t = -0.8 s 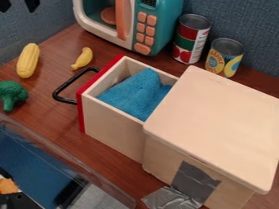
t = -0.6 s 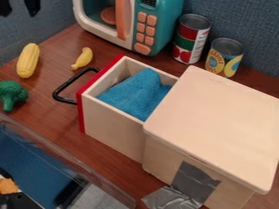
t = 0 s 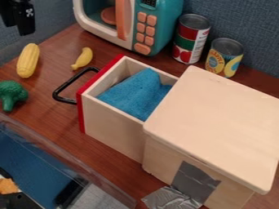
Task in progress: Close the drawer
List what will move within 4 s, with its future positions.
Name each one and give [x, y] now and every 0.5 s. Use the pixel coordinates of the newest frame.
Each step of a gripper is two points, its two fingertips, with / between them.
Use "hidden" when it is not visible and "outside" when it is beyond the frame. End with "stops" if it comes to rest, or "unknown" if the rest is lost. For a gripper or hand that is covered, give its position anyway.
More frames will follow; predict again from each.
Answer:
wooden drawer with red front and black handle: [127, 106] [127, 106] [127, 106] [127, 106] [135, 108] [158, 118] [179, 128] [195, 137] [200, 139]
black robot gripper: [10, 26]/[27, 34] [33, 43]/[34, 57] [48, 56]/[39, 74] [54, 67]/[42, 85] [68, 85]/[55, 105] [90, 98]/[76, 118] [106, 108]/[92, 130] [119, 119]/[105, 142] [123, 123]/[109, 146]

